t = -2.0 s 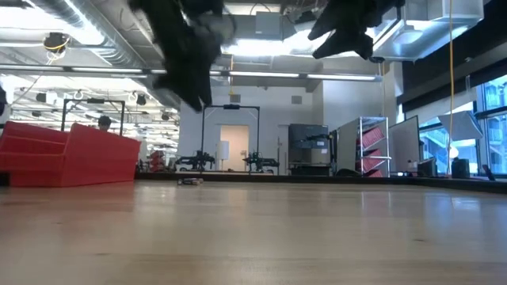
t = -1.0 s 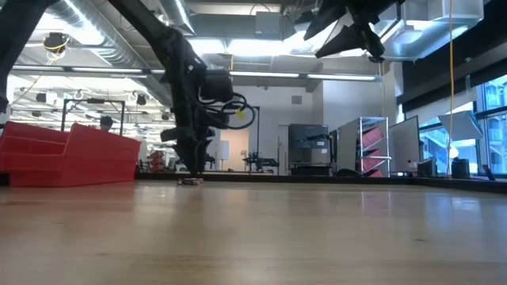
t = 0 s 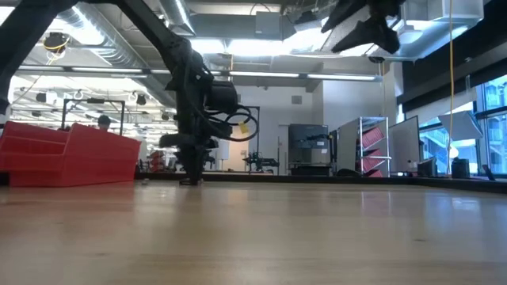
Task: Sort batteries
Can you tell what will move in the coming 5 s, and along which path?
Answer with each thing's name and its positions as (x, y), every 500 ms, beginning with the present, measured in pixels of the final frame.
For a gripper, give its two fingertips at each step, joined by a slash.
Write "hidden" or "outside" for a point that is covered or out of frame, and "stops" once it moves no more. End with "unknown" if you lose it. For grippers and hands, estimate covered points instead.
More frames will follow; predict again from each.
small dark battery: (145, 181) (108, 181) stops
small dark battery: (188, 182) (260, 121) (333, 9) hidden hidden hidden hidden hidden hidden hidden hidden
robot's left gripper: (197, 183)/(197, 183) (268, 117)/(268, 117) outside outside outside outside (327, 3)/outside (323, 33)/(323, 15) stops
robot's right gripper: (323, 34)/(333, 52) (346, 70)/(351, 89) (308, 20)/(311, 45) outside outside outside (354, 7)/(354, 11) outside outside outside outside

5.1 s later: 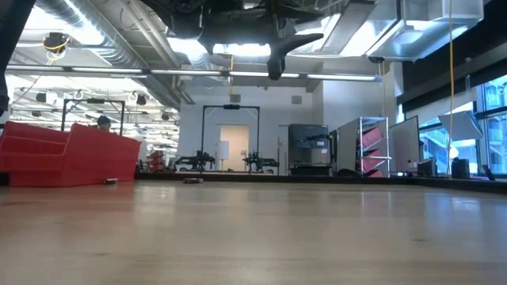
small dark battery: (190, 180) (190, 180) (190, 180) (190, 180) (190, 180) (190, 180) (190, 180) (188, 180) (186, 180) (226, 109) (269, 28)
robot's left gripper: (323, 34)/(323, 16) (323, 33)/(323, 15) (323, 33)/(323, 15) (325, 22)/(325, 4) (274, 73)/(281, 64) (188, 146)/(197, 145) (187, 168)/(196, 167) (183, 181)/(190, 181) (179, 187)/(180, 187) (218, 124)/(218, 124) (274, 10)/(274, 9)
robot's right gripper: outside outside outside outside (428, 6)/(433, 22) (372, 31)/(381, 41) (366, 29)/(375, 40) (364, 27)/(373, 38) (367, 27)/(376, 39) outside/(385, 7) outside/(362, 12)

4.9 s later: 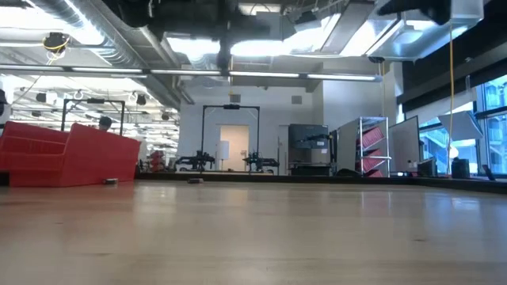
robot's left gripper: (268, 34)/(268, 33) outside outside outside outside outside outside outside stops
robot's right gripper: outside/(379, 14) outside outside outside outside outside outside outside outside outside outside

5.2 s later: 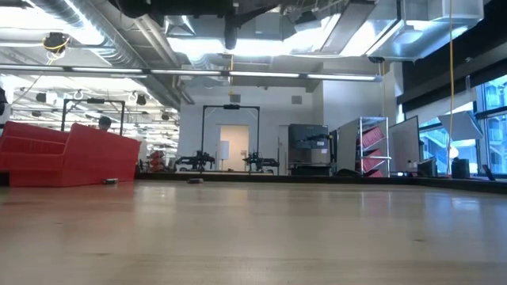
small dark battery: (196, 180) (196, 180) (196, 180) (196, 180) (196, 180) (202, 181) (211, 181) (209, 181) (207, 181) (212, 178) (241, 123)
robot's left gripper: (277, 3)/outside (245, 50)/(250, 43) (214, 112)/(225, 106) (191, 151)/(204, 148) (188, 181)/(201, 180) (191, 185)/(198, 184) (214, 168)/(226, 166) (208, 166)/(221, 164) (202, 187)/(212, 188) (211, 184)/(213, 184) (242, 127)/(243, 126)
robot's right gripper: outside outside outside outside/(374, 0) outside outside outside/(367, 0) outside/(367, 6) outside/(366, 5) outside outside

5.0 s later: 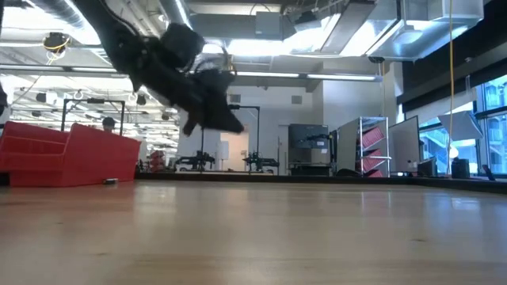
small dark battery: (240, 130) (261, 25) hidden hidden hidden hidden hidden hidden hidden hidden hidden
robot's left gripper: (240, 132)/(241, 131) (263, 27)/(263, 25) outside outside outside outside outside outside outside outside outside

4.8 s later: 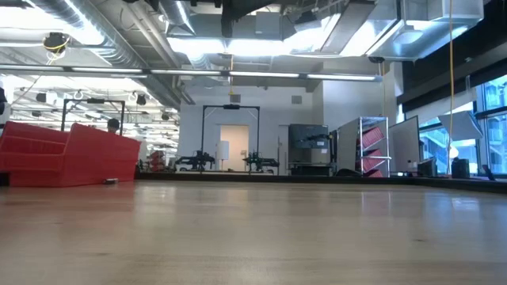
robot's left gripper: outside outside (274, 1)/outside (274, 1)/outside (275, 0)/outside (259, 18)/(263, 8) (187, 91)/(196, 86) (132, 146)/(139, 149) (92, 153)/(96, 159) (108, 164)/(114, 170) (111, 169)/(127, 176)
robot's right gripper: outside outside outside outside outside (406, 21)/(408, 24) (320, 24)/(328, 32) stops

